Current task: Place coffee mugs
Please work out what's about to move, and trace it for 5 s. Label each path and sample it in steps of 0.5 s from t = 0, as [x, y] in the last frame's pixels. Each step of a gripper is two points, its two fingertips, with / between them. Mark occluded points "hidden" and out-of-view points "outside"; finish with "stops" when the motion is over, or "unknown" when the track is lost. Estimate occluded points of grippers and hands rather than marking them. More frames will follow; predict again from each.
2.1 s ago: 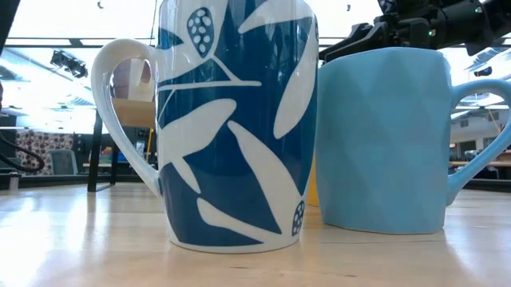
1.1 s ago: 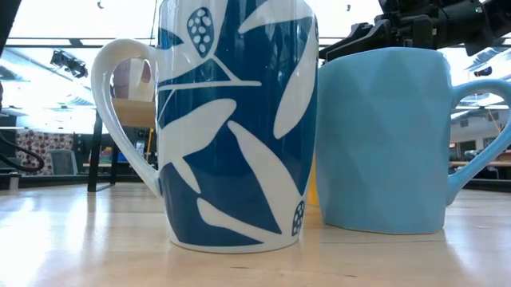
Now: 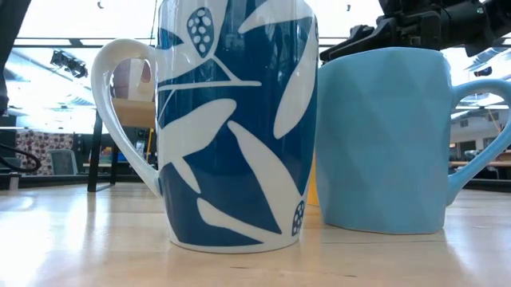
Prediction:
robot's left gripper: [213, 21]/[213, 20] [185, 26]/[185, 25] [186, 38]/[185, 38] [181, 44]/[181, 44] [178, 49]/[178, 49] [179, 51]/[179, 51] [183, 52]/[183, 52] [183, 55]/[183, 55] [185, 64]/[185, 64] [184, 65]/[184, 64] [185, 78]/[186, 77]
robot's right gripper: [331, 54]/[321, 54] [330, 44]/[320, 46] [330, 44]/[320, 46] [330, 44]/[320, 46] [330, 43]/[320, 46] [331, 40]/[320, 42] stops

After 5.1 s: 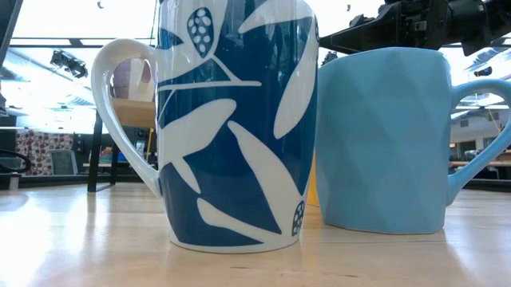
robot's left gripper: [186, 79]/[186, 78] [189, 79]/[189, 78] [189, 80]/[189, 78] [188, 82]/[188, 80] [189, 82]/[190, 79] [186, 68]/[189, 63] [223, 19]/[223, 10] [208, 51]/[202, 41] [193, 65]/[188, 54] [174, 61]/[168, 43] [126, 53]/[107, 24]
robot's right gripper: [332, 37]/[320, 40] [332, 36]/[320, 39] [333, 35]/[320, 39] [332, 34]/[320, 37] [334, 32]/[321, 36] [334, 32]/[321, 36] [330, 39]/[320, 44] [325, 37]/[318, 44] [323, 52]/[317, 61] [327, 63]/[315, 72] [370, 45]/[355, 60]

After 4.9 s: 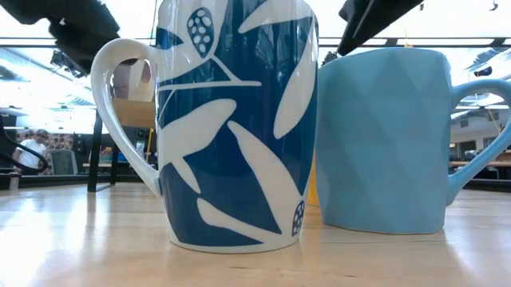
yellow faceted mug: [345, 156] [345, 156] [345, 156] [345, 156] [345, 156] [345, 156] [345, 156] [345, 156] [344, 155] [341, 149] [337, 144]
robot's left gripper: [135, 57]/[118, 29] [122, 53]/[105, 24] [146, 56]/[134, 41] [183, 47]/[173, 38] [163, 47]/[154, 38] [158, 55]/[150, 44] stops
robot's right gripper: [358, 40]/[341, 54] [405, 66]/[396, 77] [411, 94]/[410, 102] [395, 81]/[396, 88] [389, 93]/[390, 100] [386, 70]/[385, 82] [409, 86]/[403, 102] [390, 129]/[393, 135] [386, 138]/[388, 141] [385, 140]/[386, 141] [375, 143]/[376, 143]

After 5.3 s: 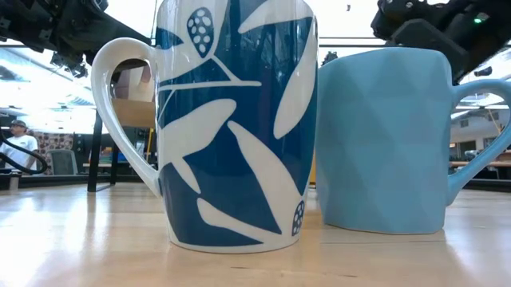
robot's right gripper: [360, 125]/[362, 126] [335, 71]/[337, 73] [304, 59]/[306, 61] [300, 82]/[303, 84] [301, 87]/[304, 88] [294, 78]/[300, 82] [291, 73]/[302, 80] [290, 72]/[305, 79] [291, 73]/[305, 80] [290, 73]/[304, 81] [290, 61]/[304, 70]

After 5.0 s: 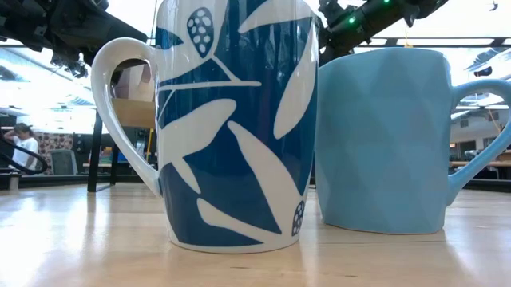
robot's left gripper: [155, 53]/[145, 39] [135, 15]/outside [130, 12]/outside [132, 9]/outside [114, 1]/outside outside [42, 4]/outside outside [126, 44]/[86, 21] [133, 53]/[92, 9] [155, 70]/[131, 39]
robot's right gripper: [290, 61]/[304, 70] [308, 21]/[317, 33] [329, 56]/[335, 61] [344, 56]/[350, 64] [348, 50]/[356, 54] [340, 54]/[347, 58] [339, 50]/[345, 58] [339, 52]/[347, 62] [339, 47]/[346, 62] stops

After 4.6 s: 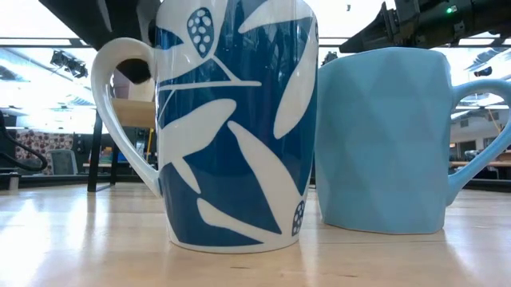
blue and white leaf-patterned mug: [224, 122] [229, 122] [227, 120] [216, 130] [203, 142] [202, 141] [219, 129] [228, 111] [241, 100] [246, 83] [249, 64]
robot's left gripper: [138, 73]/[99, 36] [158, 70]/[140, 45] [156, 80]/[149, 70] [151, 106]/[148, 102] [161, 115]/[162, 114] [170, 99]/[172, 97] [186, 94]/[190, 92] [201, 75]/[205, 73] [215, 61]/[219, 58] [226, 55]/[231, 51] [238, 22]/[243, 18]
robot's right gripper: [340, 48]/[346, 60] [340, 48]/[345, 60] [340, 47]/[345, 59] [339, 39]/[342, 51] [340, 36]/[338, 51] [342, 39]/[339, 53] [340, 49]/[338, 60] [340, 44]/[338, 50] [358, 42]/[354, 52] [360, 50]/[355, 57] [368, 49]/[364, 56]

